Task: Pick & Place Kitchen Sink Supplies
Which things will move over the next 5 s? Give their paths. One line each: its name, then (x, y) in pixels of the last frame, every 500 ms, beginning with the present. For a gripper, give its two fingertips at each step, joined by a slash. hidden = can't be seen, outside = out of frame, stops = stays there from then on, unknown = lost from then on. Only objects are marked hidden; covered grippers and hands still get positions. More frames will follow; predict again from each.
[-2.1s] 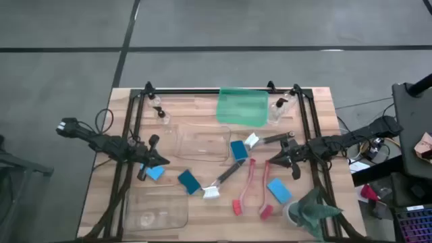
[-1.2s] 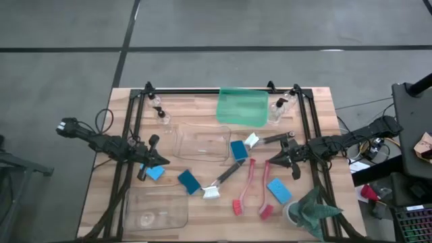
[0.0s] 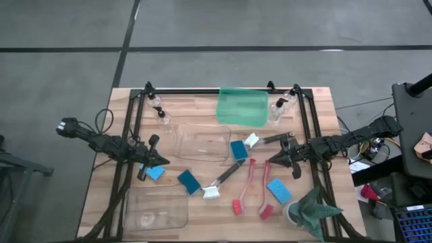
robot's right gripper: (269, 161)/(268, 160) (275, 148)/(275, 148) (266, 132)/(269, 125) (274, 120)/(280, 115) (271, 120)/(279, 115) (278, 113)/(290, 110) (276, 109)/(287, 106) (277, 105)/(286, 103) (278, 105)/(284, 103) (281, 104)/(281, 104) (274, 110)/(275, 110)

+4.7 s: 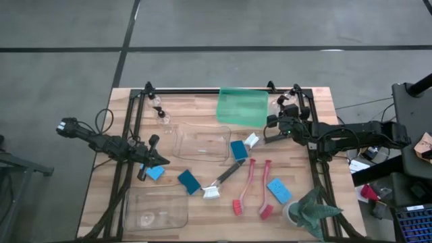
clear pump bottle: (275, 110) (275, 109) (276, 109) (277, 108) (277, 107) (277, 107) (277, 107) (274, 105) (270, 98) (255, 95) (235, 94)
robot's right gripper: (280, 105)/(280, 105) (273, 113)/(278, 111) (271, 110)/(283, 106) (273, 104)/(285, 101) (274, 101)/(285, 99) (275, 99)/(284, 97) (276, 99)/(281, 98) (274, 97)/(279, 96) (272, 89)/(278, 87) (254, 88)/(258, 86) (231, 87)/(235, 84)

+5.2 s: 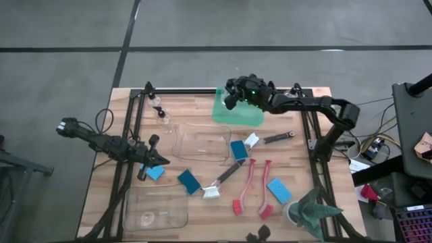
robot's right gripper: (226, 86)/(229, 83) (223, 84)/(227, 81) (223, 85)/(228, 82) (224, 85)/(230, 80) (232, 87)/(237, 81) (245, 95)/(251, 90) (252, 109)/(256, 104) (255, 114)/(260, 109) (265, 108)/(272, 104) (278, 107)/(285, 105) (284, 103)/(292, 100)

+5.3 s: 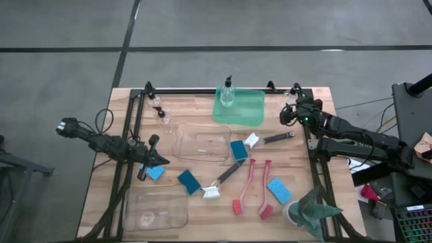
clear pump bottle: (288, 101) (288, 101) (288, 101) (288, 101) (288, 100) (286, 98) (275, 94) (261, 93) (247, 94) (242, 93) (243, 93)
robot's right gripper: (286, 104)/(295, 101) (283, 101)/(296, 97) (286, 99)/(299, 97) (288, 94)/(300, 93) (288, 93)/(297, 92) (289, 91)/(294, 90) (285, 84)/(290, 82) (265, 84)/(269, 81) (251, 87)/(255, 84) (243, 87)/(247, 84) (243, 86)/(248, 83)

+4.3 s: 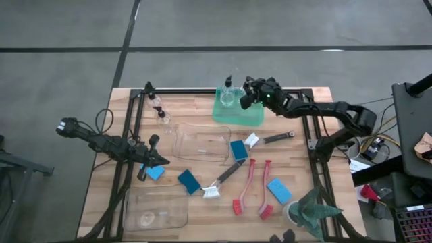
robot's right gripper: (244, 87)/(248, 84) (243, 86)/(247, 84) (242, 87)/(248, 83) (243, 85)/(250, 81) (229, 104)/(232, 96) (226, 105)/(229, 98) (217, 112)/(218, 106) (217, 116)/(218, 110) (241, 126)/(242, 120) (257, 134)/(259, 124) (264, 141)/(266, 132)

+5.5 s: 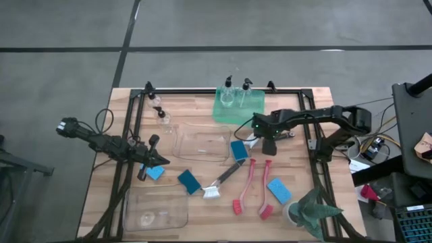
black-handled dish brush: (268, 139) (266, 138) (263, 134) (251, 123) (230, 112) (214, 124) (203, 134) (205, 139) (204, 147) stops
robot's right gripper: (264, 146)/(265, 137) (264, 146)/(264, 140) (258, 139)/(259, 134) (248, 128)/(249, 123) (218, 116)/(219, 111) (202, 131)/(202, 125) (199, 139)/(199, 134) (201, 144)/(201, 137) (204, 145)/(204, 135) (234, 154)/(232, 145) (238, 172)/(235, 163)

